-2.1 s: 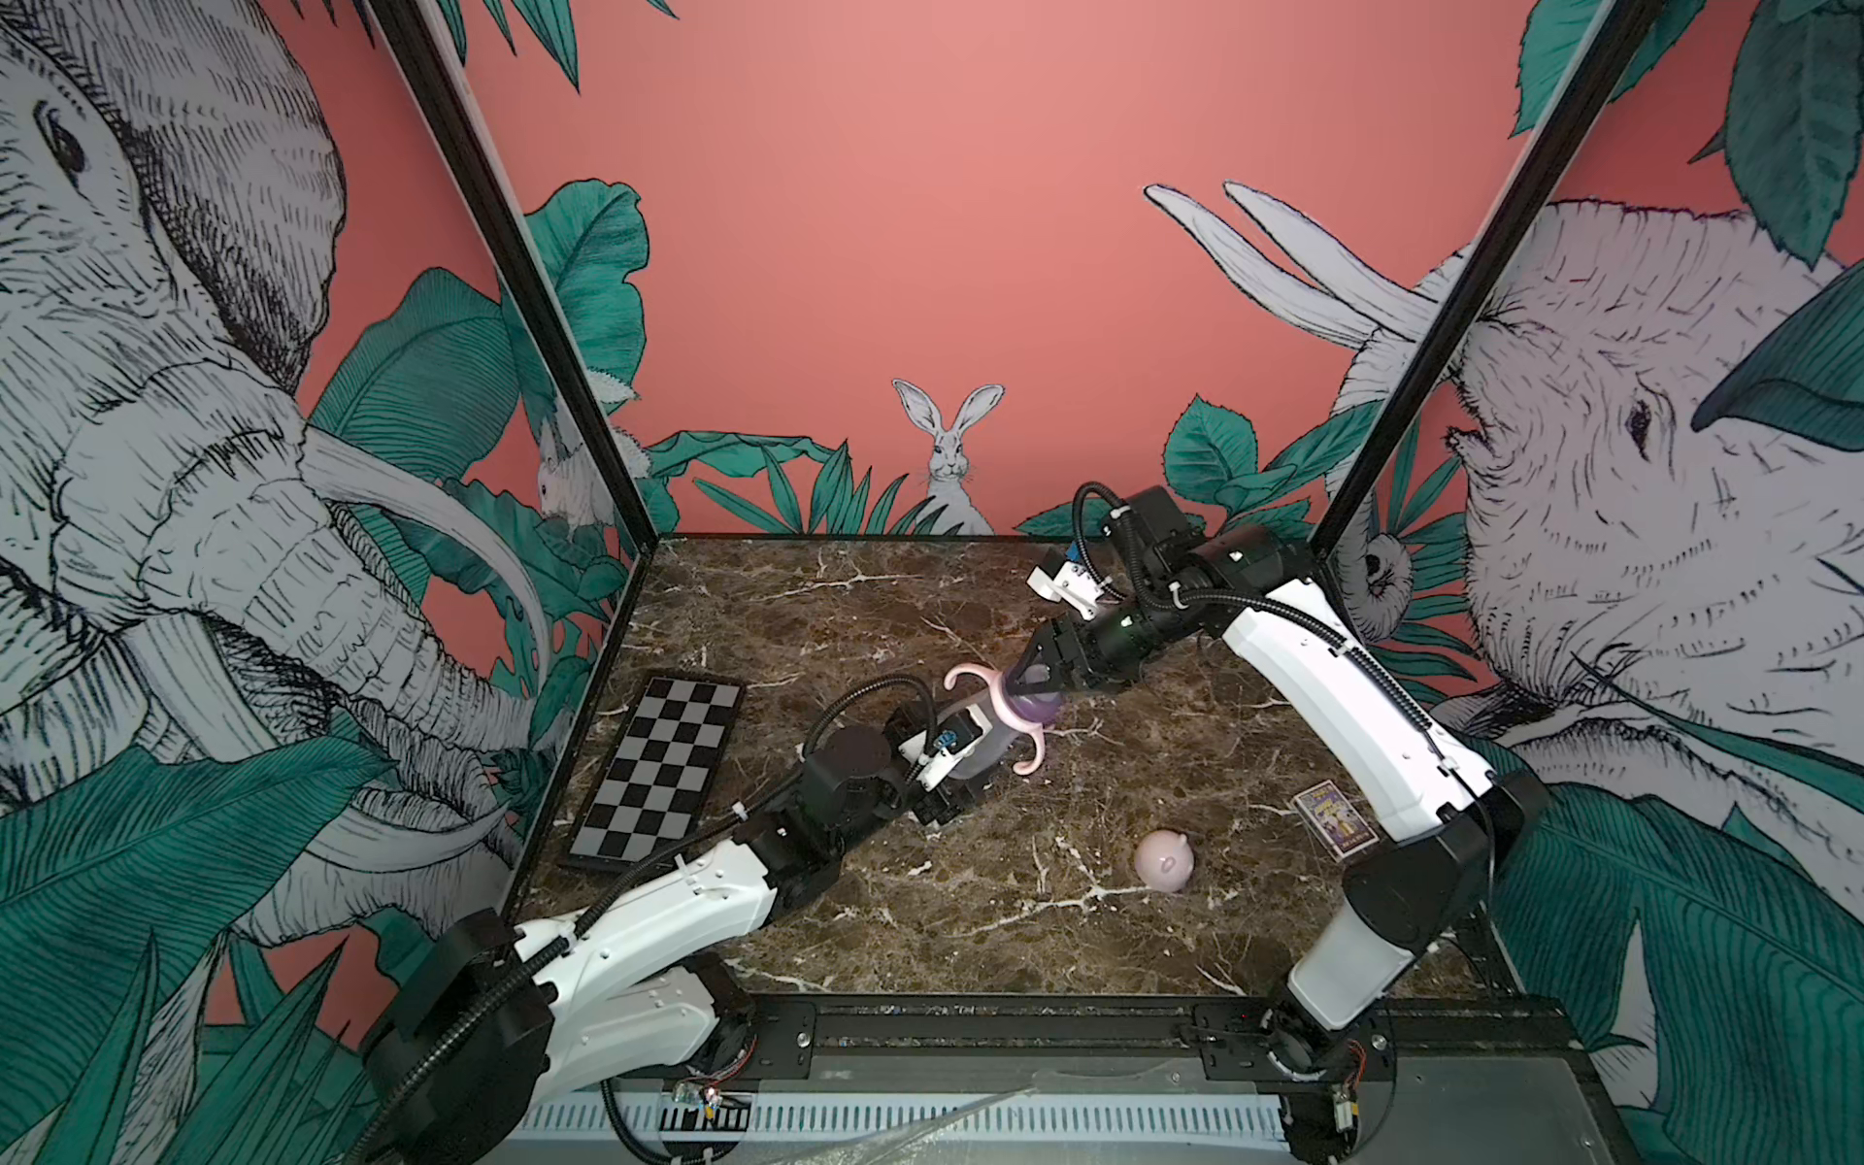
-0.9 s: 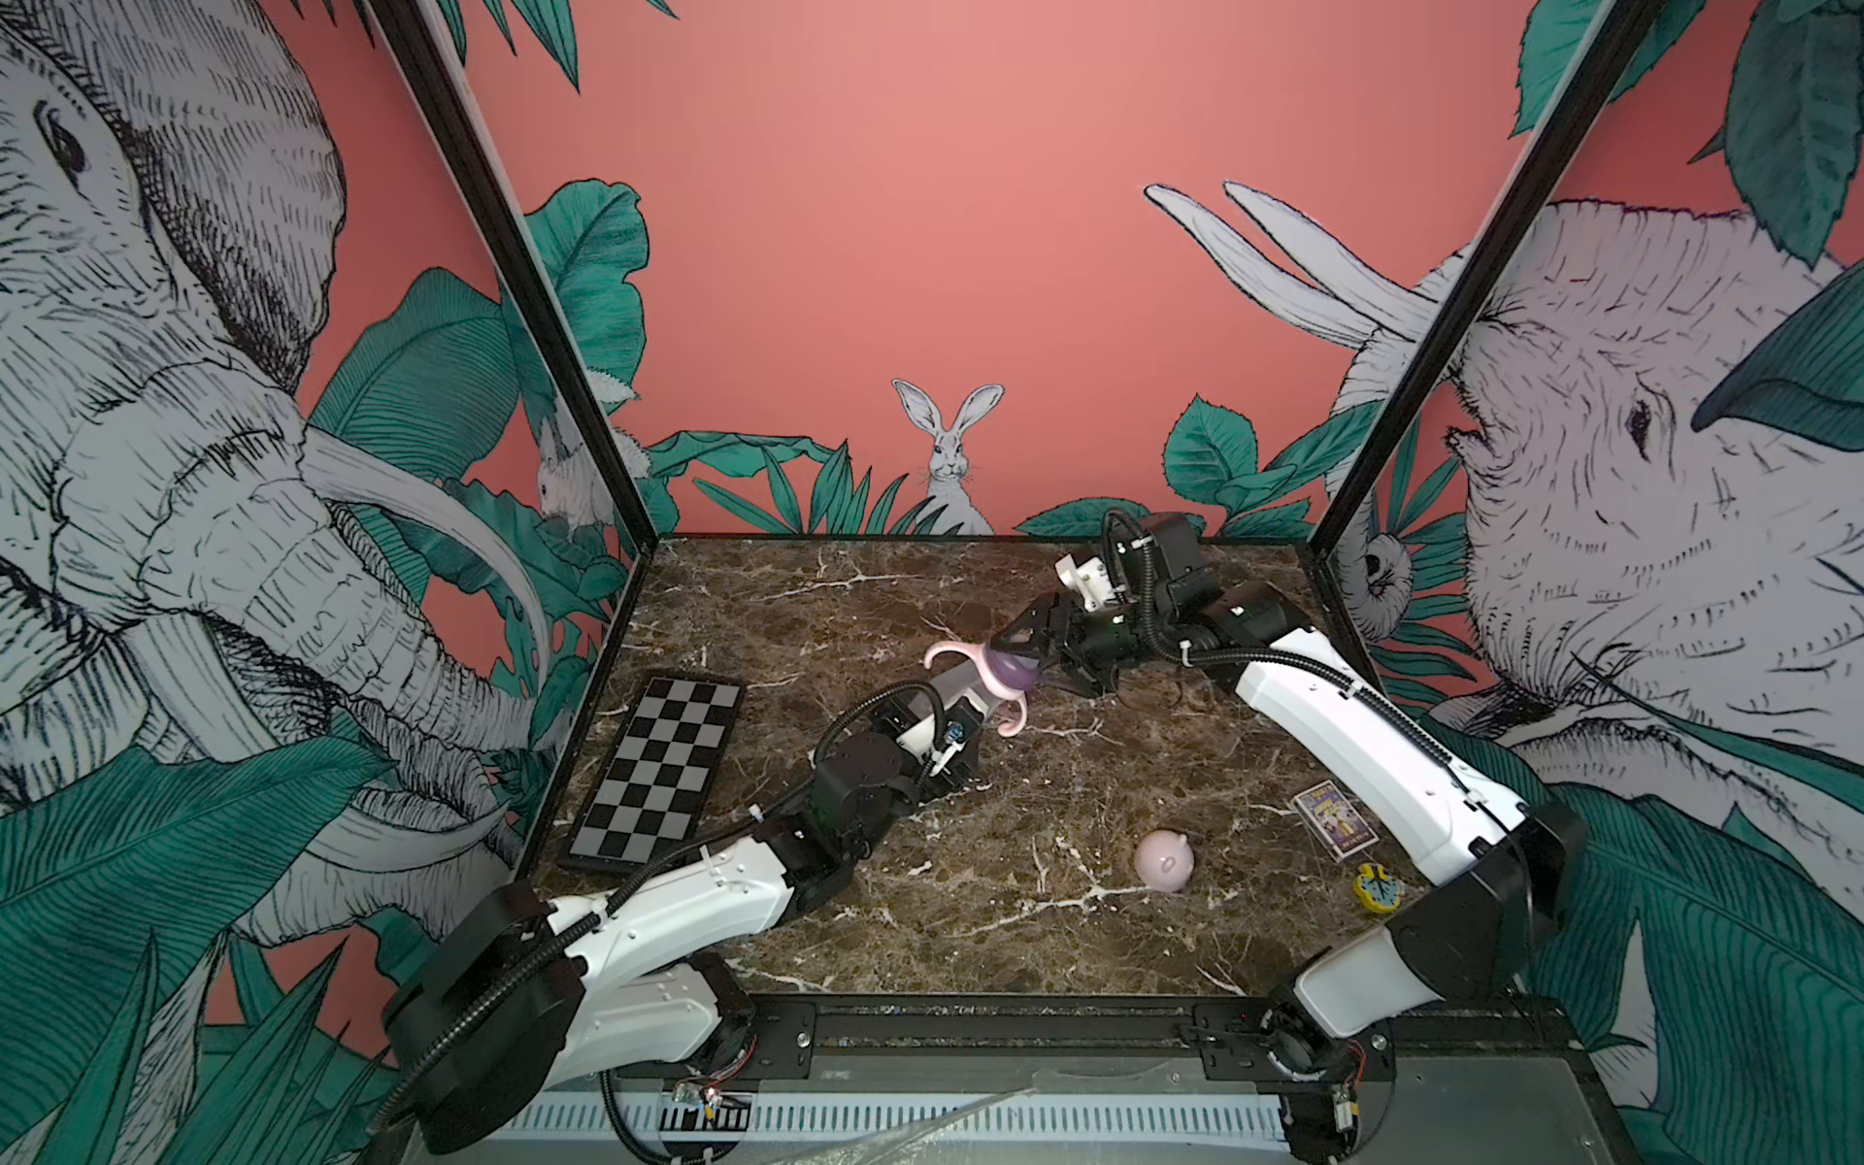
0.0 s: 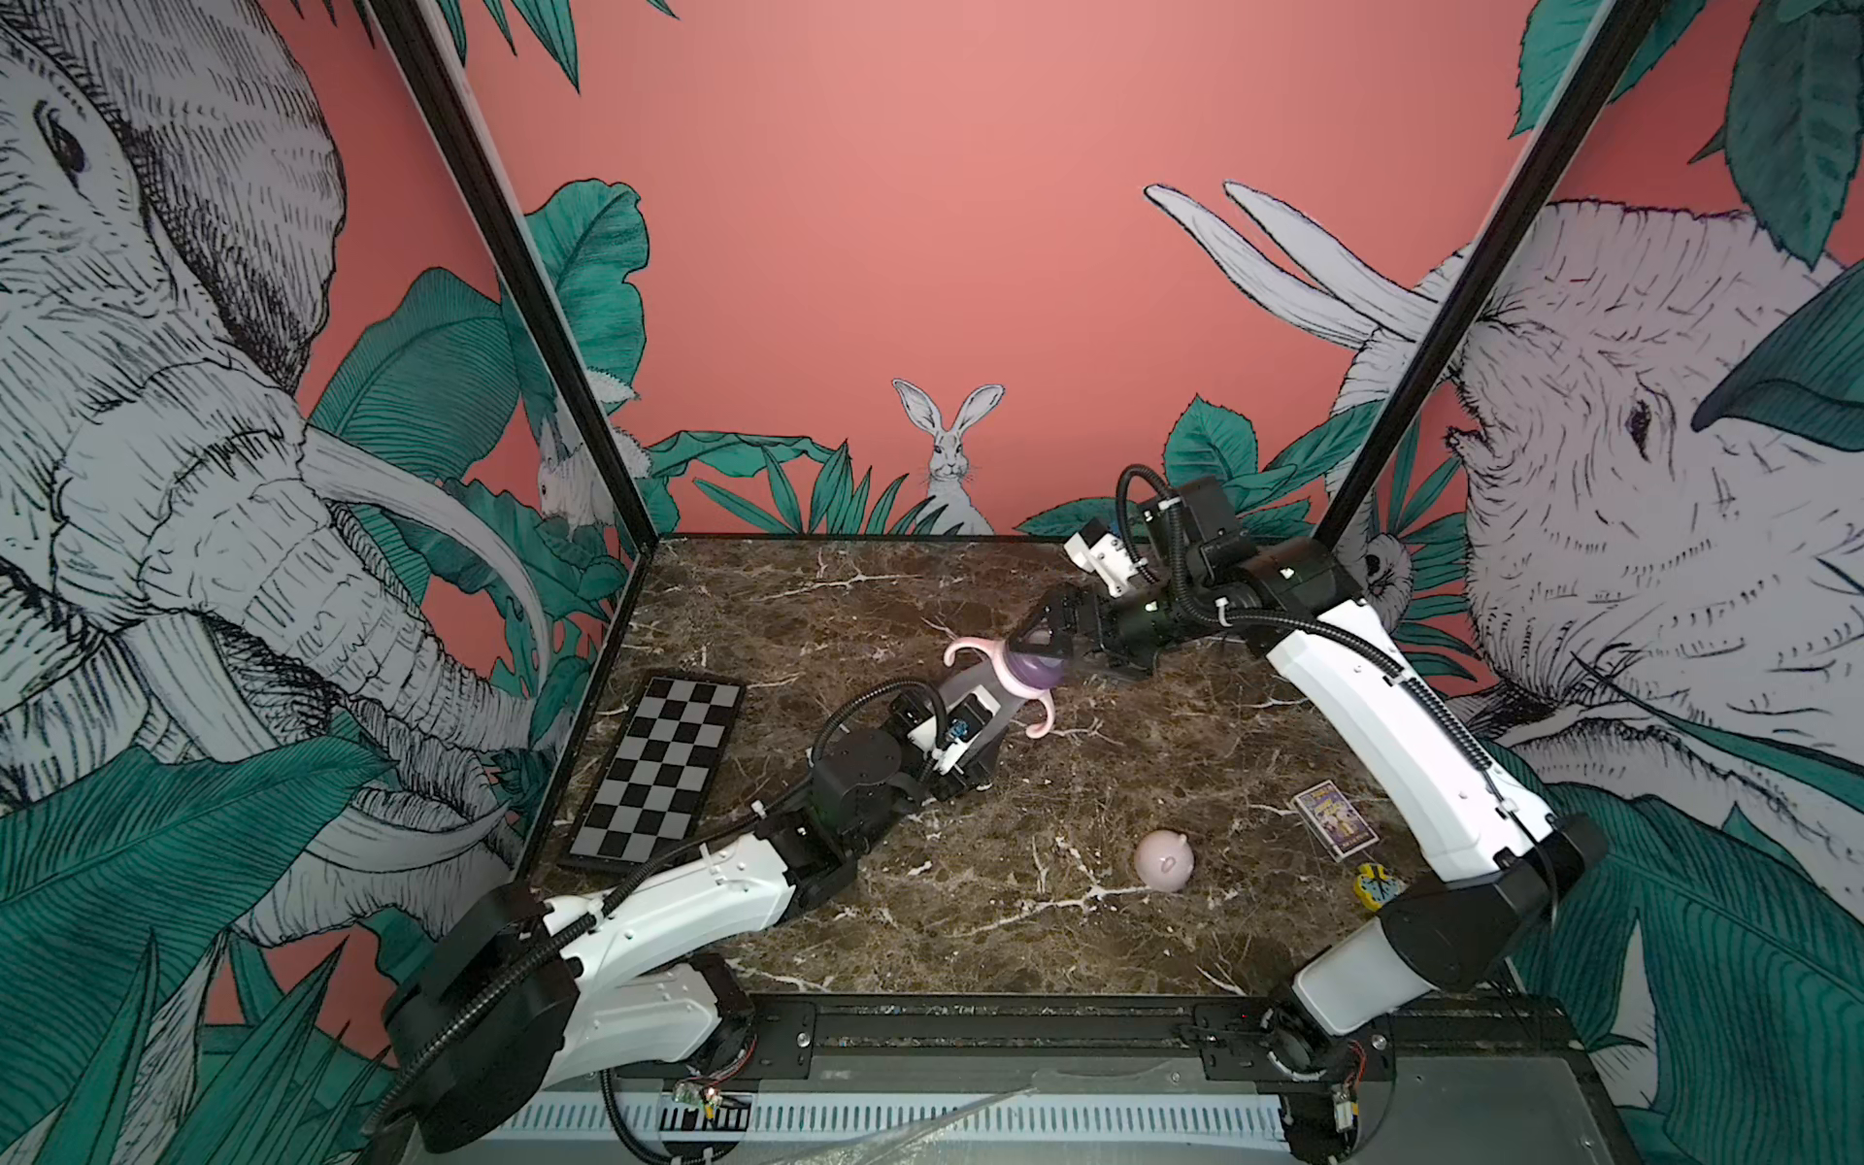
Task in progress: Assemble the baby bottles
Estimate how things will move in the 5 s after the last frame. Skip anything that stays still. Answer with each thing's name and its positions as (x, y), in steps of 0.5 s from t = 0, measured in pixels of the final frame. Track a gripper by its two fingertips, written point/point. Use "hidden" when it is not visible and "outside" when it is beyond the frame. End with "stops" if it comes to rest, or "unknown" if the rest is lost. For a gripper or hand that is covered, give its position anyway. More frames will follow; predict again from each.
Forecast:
left gripper: (958, 693)/(999, 731) (947, 702)/(984, 754) (958, 716)/(991, 766) (961, 719)/(993, 769) (961, 719)/(993, 769) (961, 719)/(993, 769) (961, 719)/(993, 769) (952, 716)/(987, 760) (941, 703)/(983, 739) (935, 696)/(979, 731) (943, 704)/(983, 750)
right gripper: (1011, 644)/(1046, 661) (1043, 658)/(1046, 641) (1029, 686)/(1029, 661) (1025, 699)/(1022, 667) (1024, 702)/(1019, 666) (1021, 701)/(1019, 664) (1020, 699)/(1019, 664) (996, 687)/(1025, 690) (989, 669)/(1023, 688) (982, 655)/(1022, 684) (1017, 659)/(1037, 659)

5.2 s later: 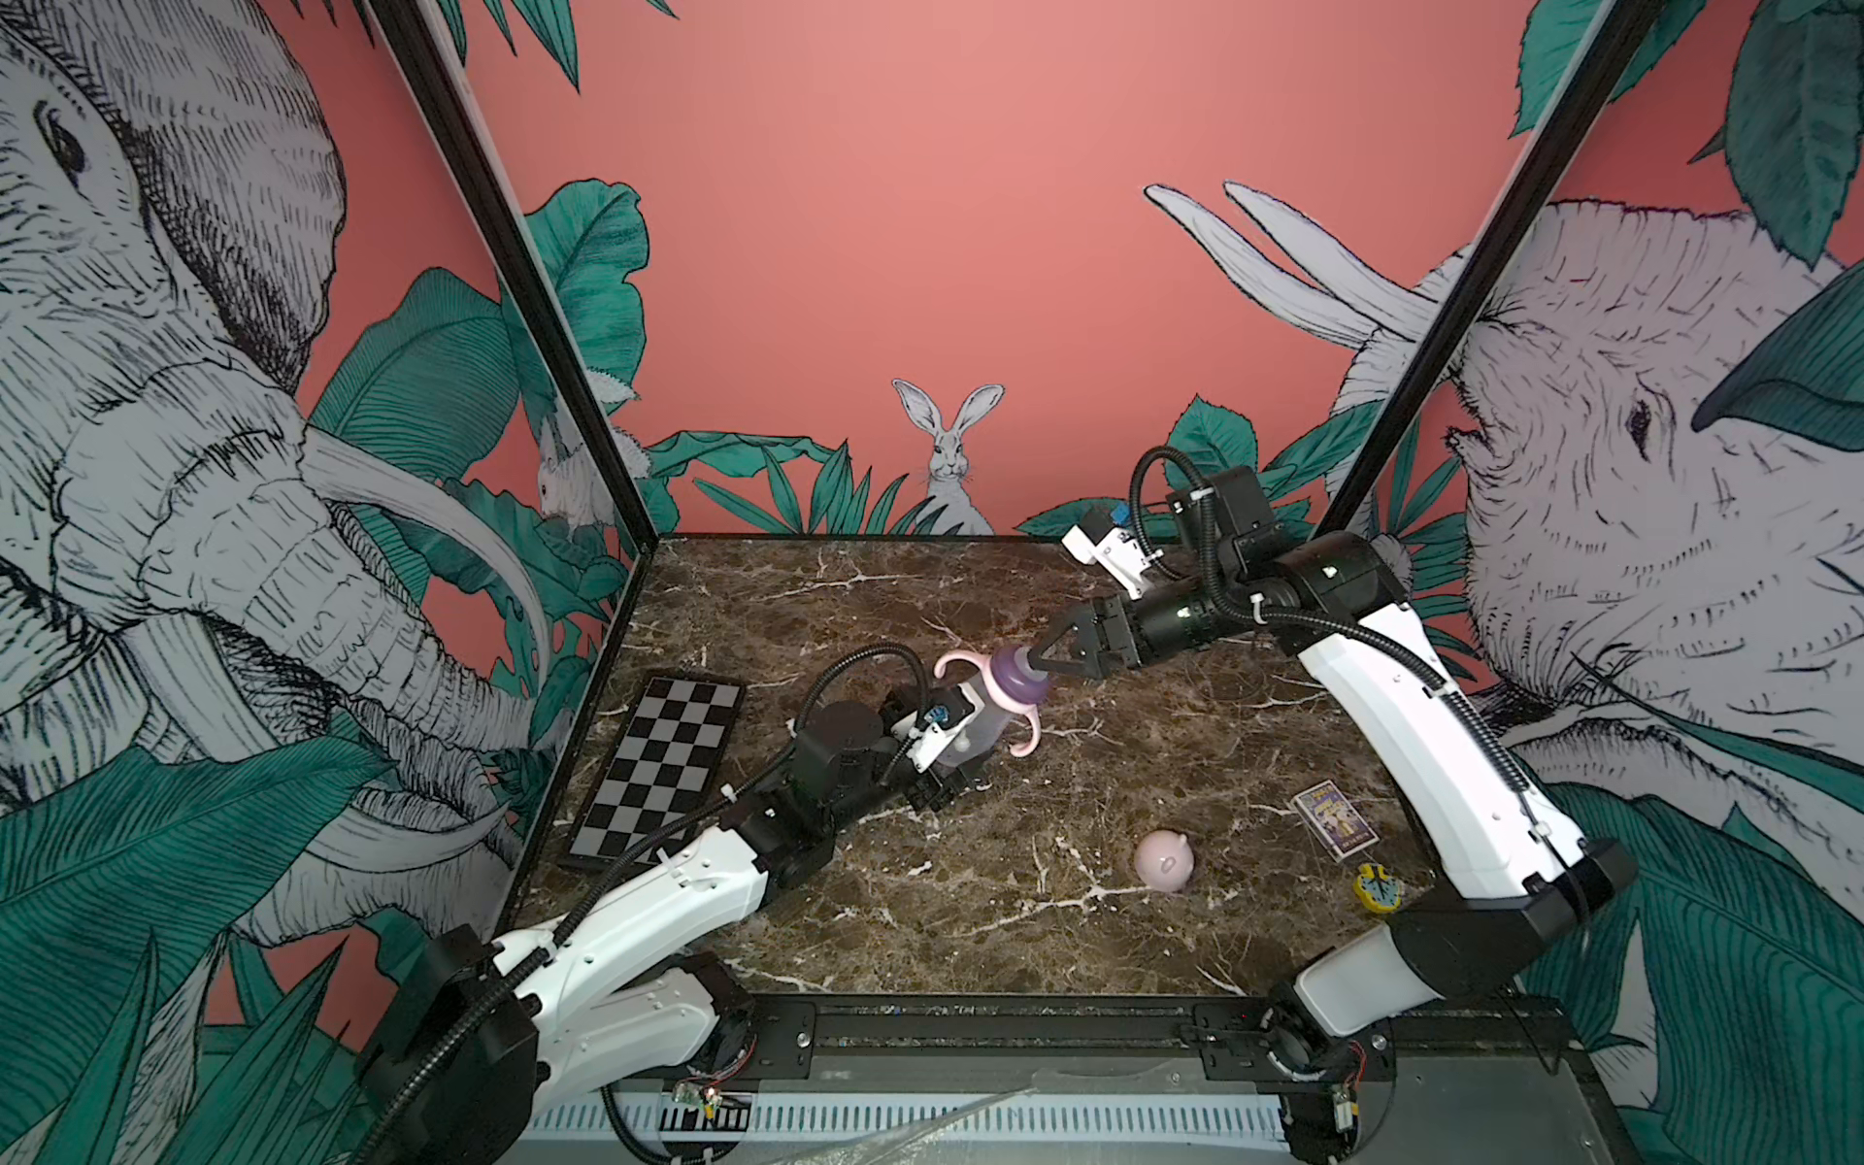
clear baby bottle with pink handles: (979, 716) (992, 728) (996, 734) (988, 732) (983, 725) (981, 720) (978, 722) (976, 718) (966, 693) (968, 680) (973, 674)
purple nipple collar: (1019, 676) (1033, 686) (1037, 690) (1026, 690) (1022, 683) (1022, 676) (1019, 676) (1016, 678) (1009, 660) (1010, 648) (1012, 634)
left gripper: (947, 708)/(984, 757) (963, 719)/(994, 769) (967, 722)/(996, 775) (961, 720)/(992, 770) (957, 715)/(989, 765) (955, 711)/(987, 761) (952, 714)/(984, 763) (950, 710)/(986, 751) (940, 691)/(985, 722) (941, 680)/(988, 709) (945, 674)/(990, 703)
right gripper: (1031, 661)/(1043, 649) (1042, 699)/(1043, 671) (1034, 711)/(1028, 673) (1019, 704)/(1022, 671) (1011, 695)/(1018, 664) (1008, 688)/(1015, 658) (1009, 692)/(1011, 658) (998, 680)/(1018, 670) (987, 645)/(1022, 666) stops

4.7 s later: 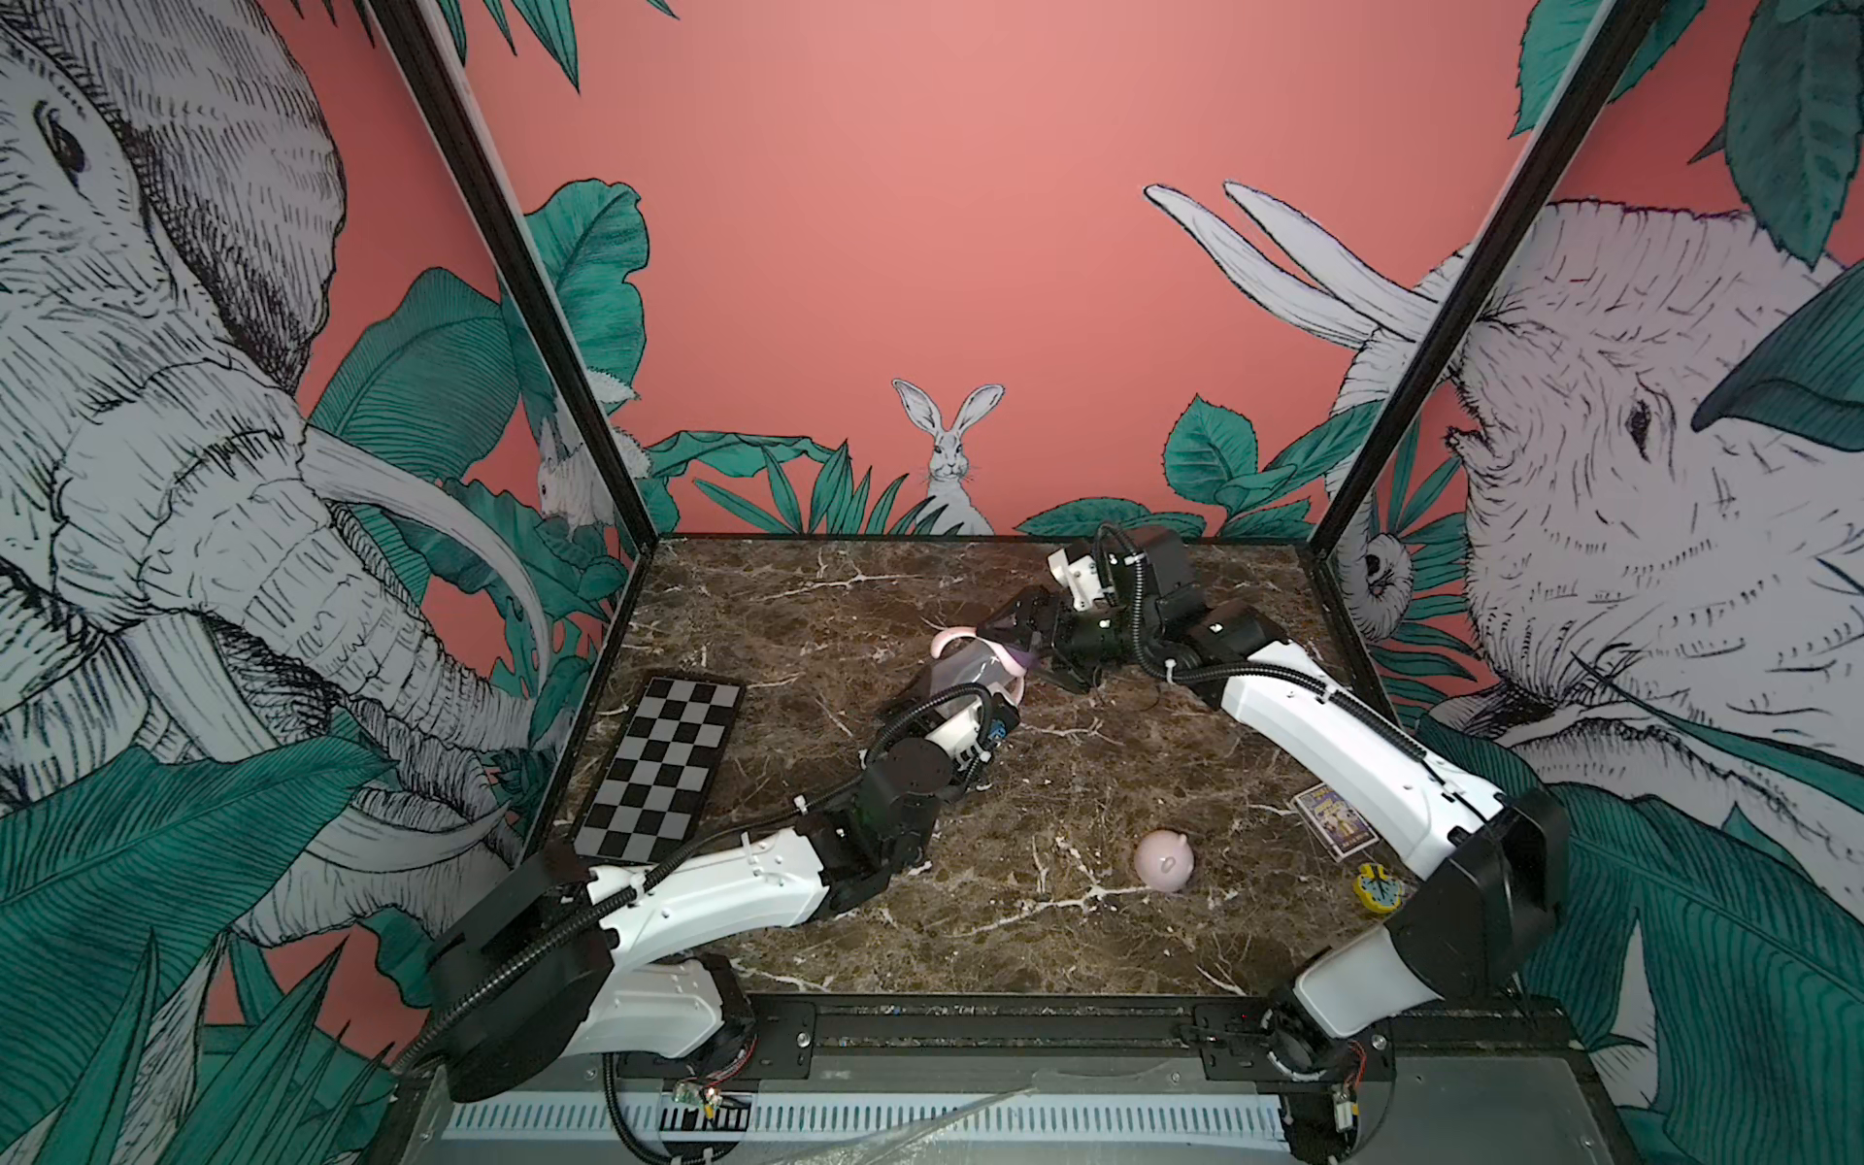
clear baby bottle with pink handles: (970, 676) (976, 673) (983, 697) (982, 700) (982, 699) (982, 699) (985, 701) (1013, 692) (1037, 718) (1046, 740) (1048, 746)
purple nipple collar: (1011, 644) (1013, 626) (1021, 643) (1020, 644) (1019, 644) (1018, 645) (1018, 648) (1041, 648) (1051, 680) (1053, 704) (1054, 711)
left gripper: (944, 676)/(990, 705) (947, 673)/(990, 702) (951, 697)/(993, 731) (950, 702)/(993, 737) (950, 702)/(993, 737) (950, 702)/(993, 737) (951, 704)/(995, 740) (946, 713)/(994, 758) (918, 740)/(966, 776) (899, 755)/(946, 777) (894, 757)/(941, 775)
right gripper: (984, 626)/(1025, 655) (993, 638)/(1016, 612) (1010, 660)/(1024, 626) (1013, 666)/(1030, 629) (1004, 651)/(1024, 627) (1002, 655)/(1019, 626) (1005, 663)/(1020, 629) (1029, 662)/(1042, 628) (1038, 700)/(1042, 663) (1035, 729)/(1037, 693) (1034, 734)/(1037, 699)

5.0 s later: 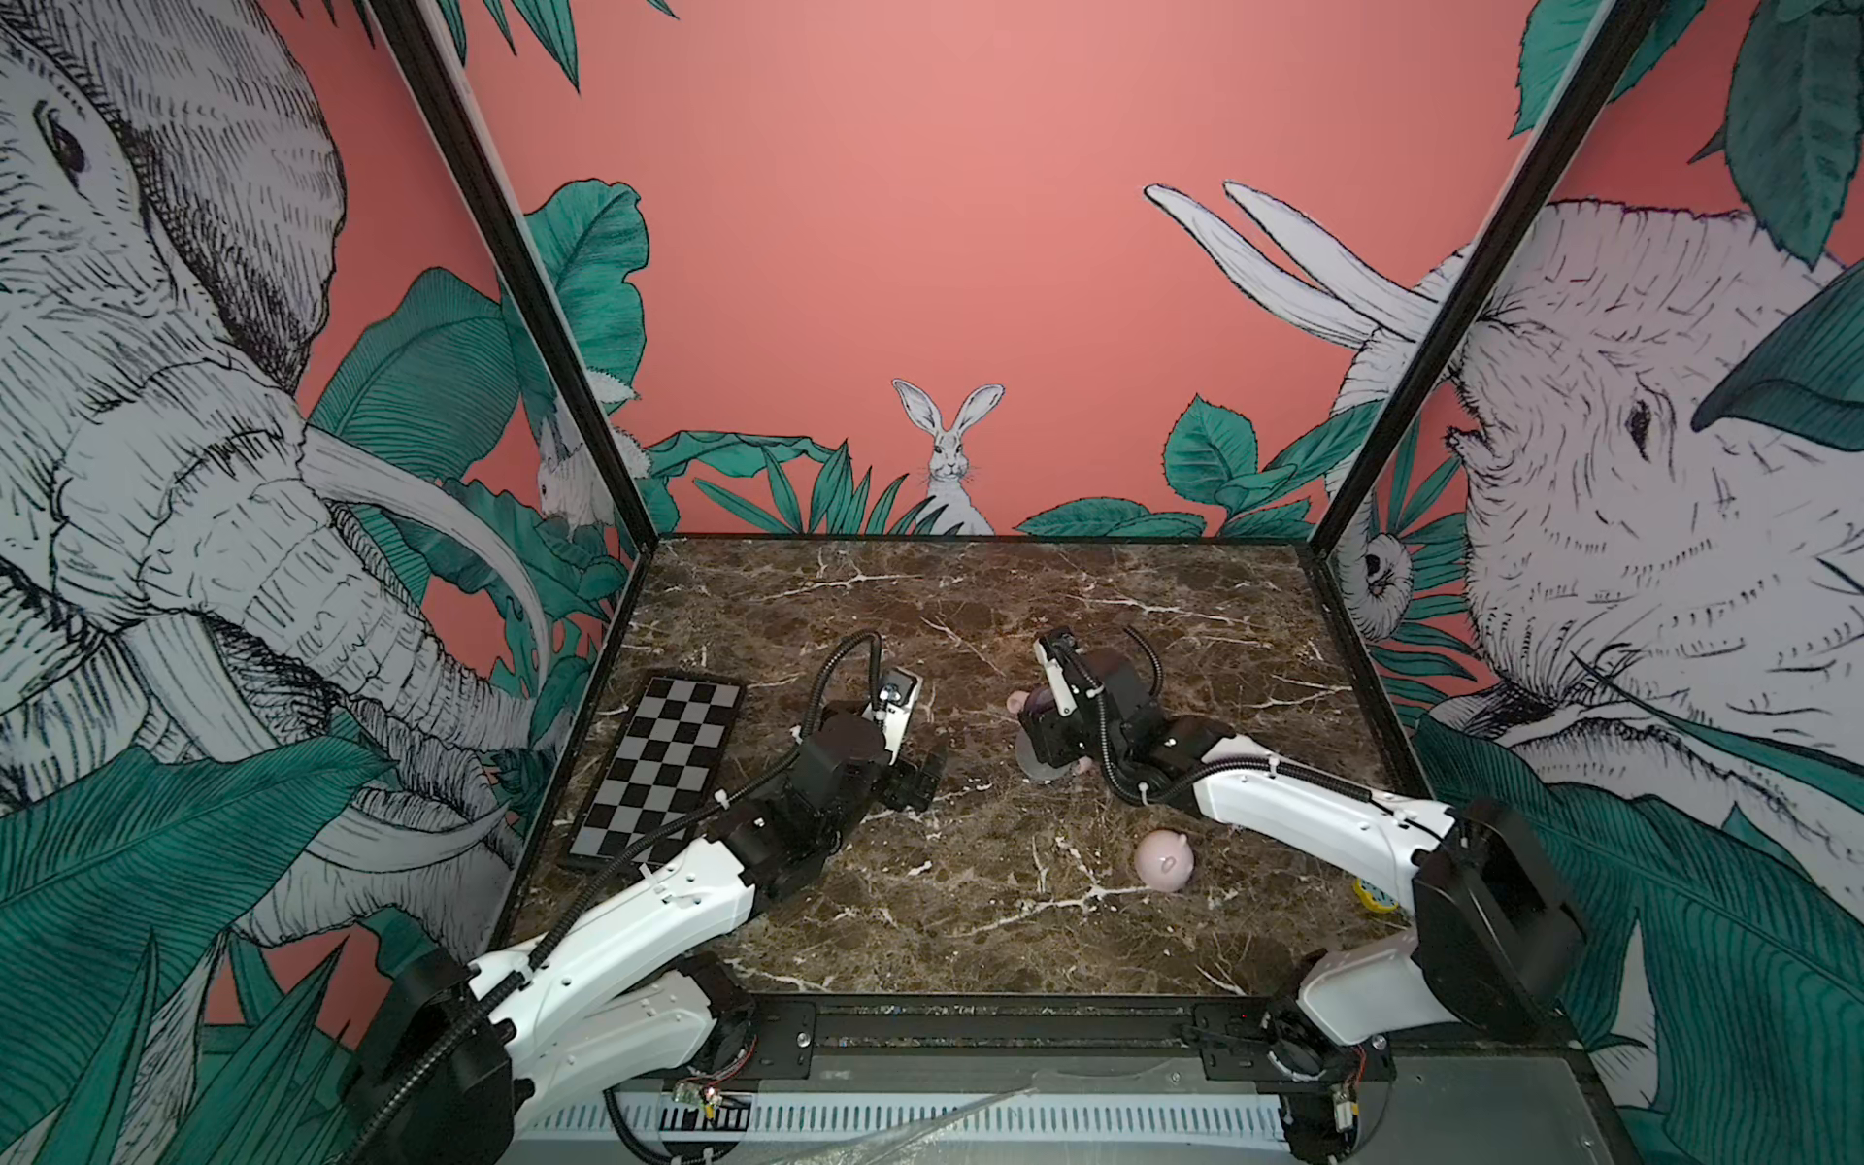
pink dome cap: (1162, 859) (1162, 859) (1162, 859) (1162, 859) (1162, 859) (1162, 859) (1162, 859) (1167, 854) (1154, 754) (1105, 672) (1073, 667)
right gripper: (1034, 734)/(1037, 699) (1040, 734)/(1037, 696) (1092, 753)/(1086, 715) (1134, 844)/(1130, 802) (1140, 871)/(1137, 829) (1136, 868)/(1133, 827) (1138, 868)/(1136, 830) (1144, 860)/(1141, 825) (1133, 767)/(1127, 727) (1087, 681)/(1084, 646) (1053, 671)/(1076, 643)

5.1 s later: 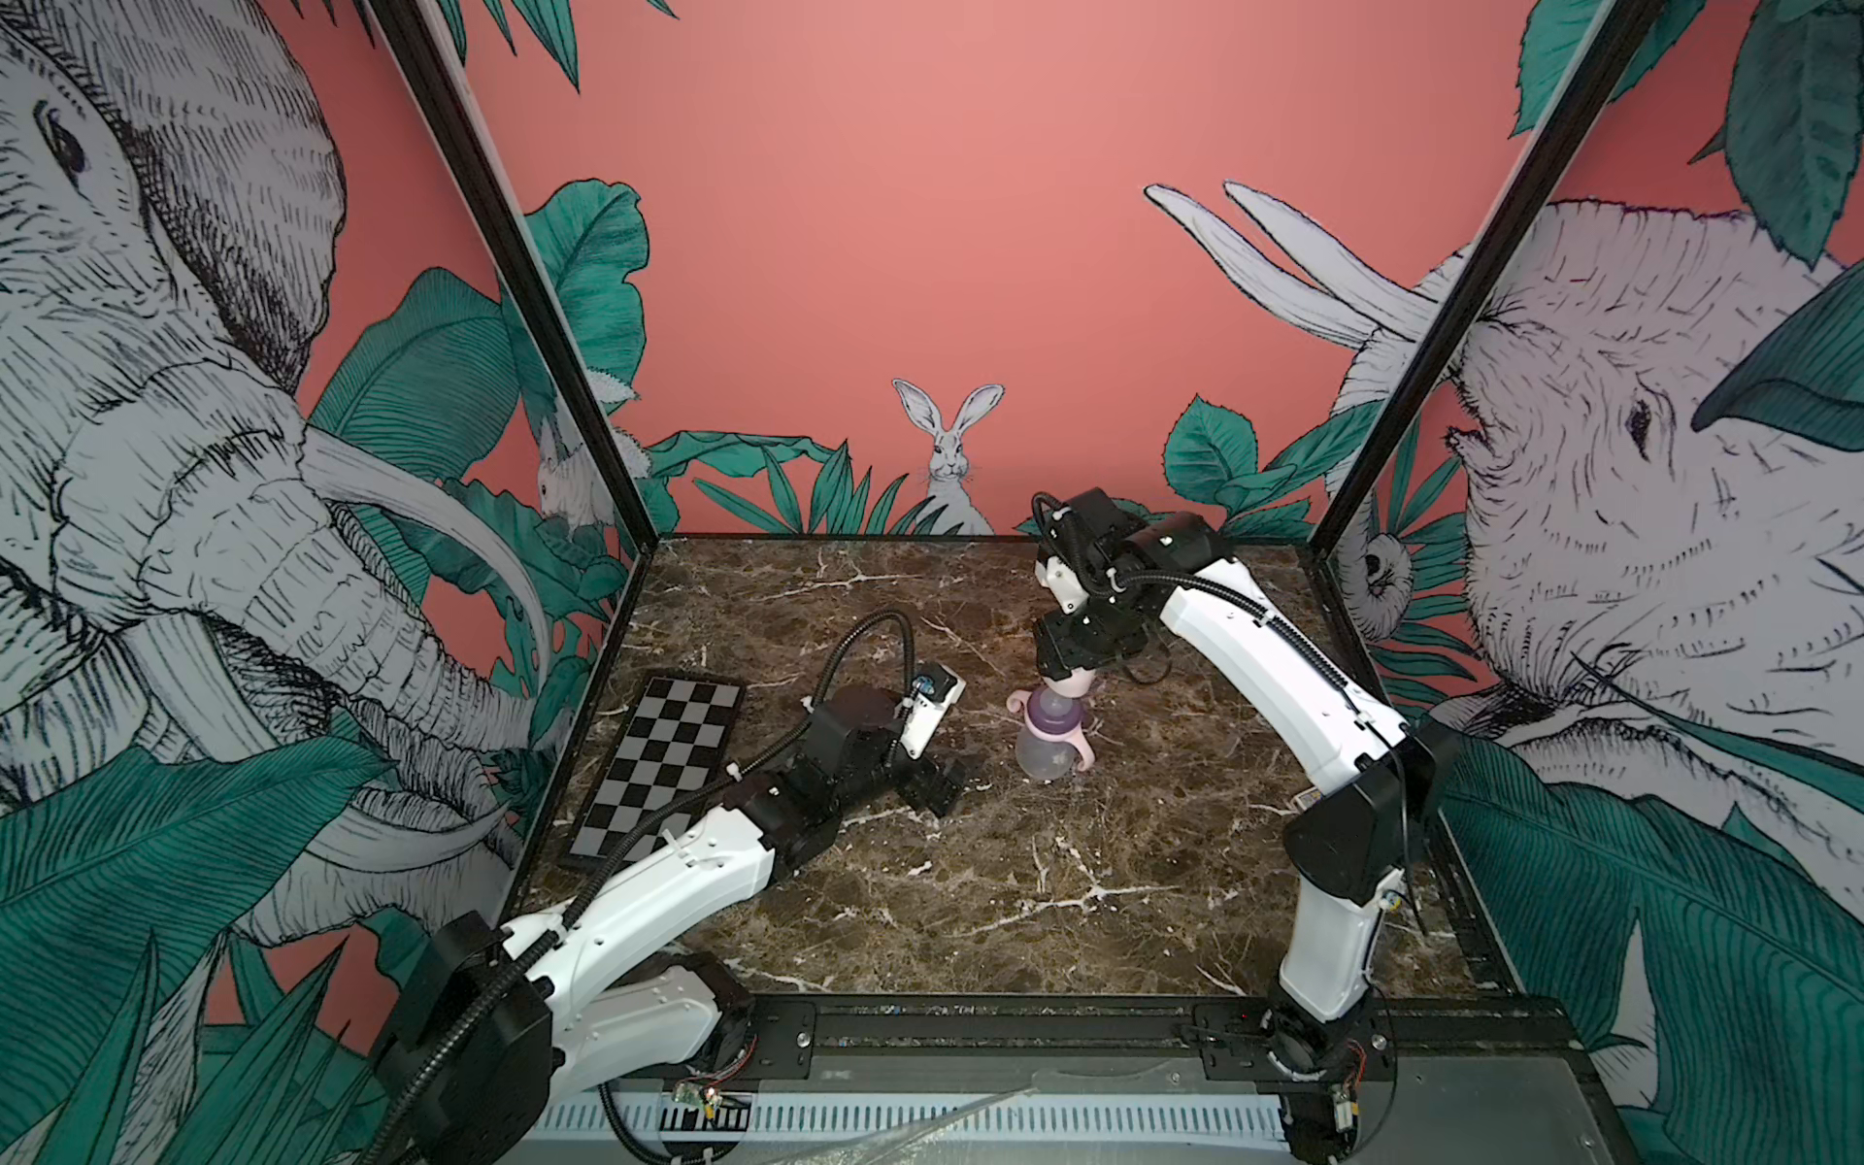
pink dome cap: (1069, 667) (1064, 686) (1058, 695) stops
right gripper: (1048, 670)/(1075, 644) (1039, 687)/(1080, 663) (1032, 695)/(1081, 672) (1029, 700)/(1077, 676) (1037, 708)/(1065, 676) (1040, 714)/(1057, 679) (1044, 722)/(1053, 683) stops

